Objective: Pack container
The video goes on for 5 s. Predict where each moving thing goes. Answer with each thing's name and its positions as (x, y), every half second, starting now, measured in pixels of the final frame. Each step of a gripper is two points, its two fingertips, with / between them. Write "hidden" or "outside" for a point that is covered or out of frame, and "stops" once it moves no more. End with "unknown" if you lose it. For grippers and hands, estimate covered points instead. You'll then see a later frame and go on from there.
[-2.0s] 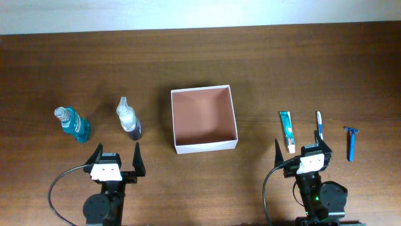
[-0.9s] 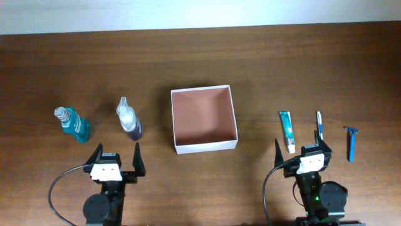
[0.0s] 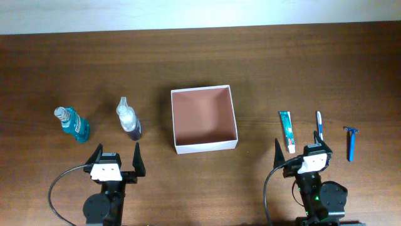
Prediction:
clear pump bottle with dark liquid: (129, 121) (129, 121) (129, 121) (129, 121) (129, 121) (130, 121) (130, 122) (165, 92) (205, 108) (220, 102) (221, 100)
robot's left gripper: (103, 144)/(137, 144) (91, 139)/(128, 137) (100, 130)/(135, 127) (106, 106)/(138, 102) (115, 113)/(136, 110) (121, 114)/(130, 112) (122, 115)/(130, 113) (159, 81)/(169, 82) (211, 90)/(216, 91) (219, 80)/(224, 81) (219, 80)/(225, 81)
robot's right gripper: (277, 139)/(310, 133) (283, 137)/(317, 135) (291, 129)/(326, 130) (286, 129)/(320, 130) (286, 129)/(320, 130) (286, 129)/(320, 130) (286, 129)/(320, 131) (290, 129)/(324, 131) (296, 129)/(330, 134) stops

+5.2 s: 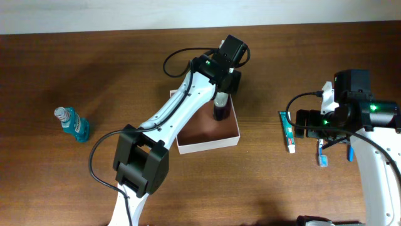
teal mouthwash bottle: (73, 124) (73, 124) (73, 124) (73, 124) (73, 124) (73, 124) (73, 124) (74, 124) (75, 125) (104, 110) (157, 95)
robot's left gripper: (222, 80)/(227, 81) (212, 83)/(233, 88) (147, 85)/(183, 85) (51, 110)/(86, 94) (51, 125)/(82, 109) (52, 119)/(83, 106) (57, 120)/(87, 111) (67, 121)/(84, 116) (71, 121)/(82, 118) (88, 110)/(100, 108) (161, 87)/(173, 88)

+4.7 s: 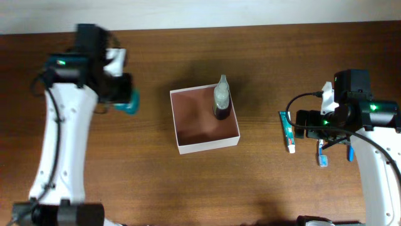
teal mouthwash bottle: (123, 99) (180, 92) (180, 97) stops
robot's left gripper: (119, 95)/(132, 95) (174, 87)/(186, 89) (176, 98)/(187, 99) (174, 95)/(185, 96) (169, 95)/(189, 96) (160, 85)/(188, 87) (107, 107)/(143, 105) (107, 149)/(143, 145) (101, 150)/(133, 139) (108, 150)/(138, 141) (108, 150)/(138, 141)
robot's right gripper: (296, 129)/(330, 134) (296, 130)/(330, 134) (296, 130)/(330, 135) (296, 130)/(330, 135) (296, 130)/(330, 135) (296, 130)/(330, 135) (306, 140)/(344, 145) (296, 119)/(331, 122) (282, 124)/(311, 126) (277, 131)/(305, 134) (277, 136)/(301, 139)

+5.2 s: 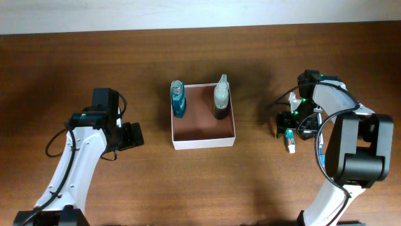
toothpaste tube: (288, 131) (289, 131) (290, 132) hidden hidden (206, 125) stops
robot's left gripper: (108, 150)/(138, 141) (108, 150)/(138, 141) (97, 150)/(127, 139) (90, 150)/(120, 138) stops
robot's right gripper: (278, 137)/(301, 139) (288, 138)/(291, 139) (287, 137)/(287, 137) (241, 110)/(241, 110) (205, 125)/(205, 125) (205, 132)/(211, 116) (280, 88)/(305, 82) (311, 124)/(332, 129) (306, 137)/(325, 144) (309, 141)/(320, 144) (314, 142)/(315, 143)

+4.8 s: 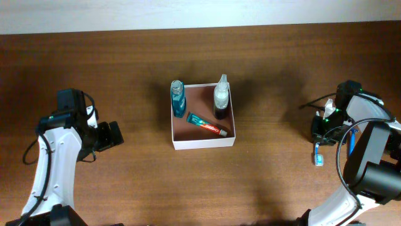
blue and white toothbrush: (318, 139) (316, 139) (312, 112) (237, 108) (209, 115) (202, 129) (200, 132) stops
robot's right gripper: (313, 142)/(316, 143) (314, 142)/(315, 142) (314, 119)/(314, 119) (238, 112)/(238, 112) (213, 119)/(213, 119) (210, 123)/(213, 116) (237, 96)/(252, 85) (345, 108)/(368, 117) (341, 133)/(360, 144) (333, 141)/(352, 152) (337, 143)/(344, 147)

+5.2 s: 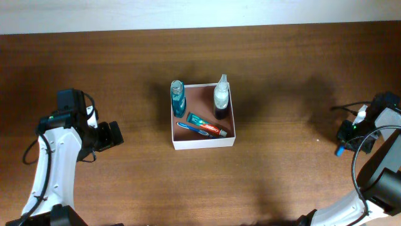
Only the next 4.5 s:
blue razor: (346, 140) (344, 139) (325, 97) (216, 111) (205, 129) (202, 138) stops
robot's left gripper: (91, 152)/(120, 140) (91, 152)/(120, 140) (91, 152)/(120, 140) (91, 152)/(120, 140) (91, 152)/(120, 140) (91, 153)/(120, 140) (107, 125)/(138, 123) (105, 118)/(137, 116) (91, 149)/(129, 148) (93, 162)/(130, 161)
robot's right gripper: (339, 144)/(342, 146) (338, 144)/(338, 144) (315, 100)/(315, 100) (227, 115)/(227, 115) (213, 125)/(213, 125) (211, 131)/(215, 119) (259, 81)/(292, 68) (292, 85)/(326, 85) (298, 145)/(335, 148) (302, 151)/(339, 154)

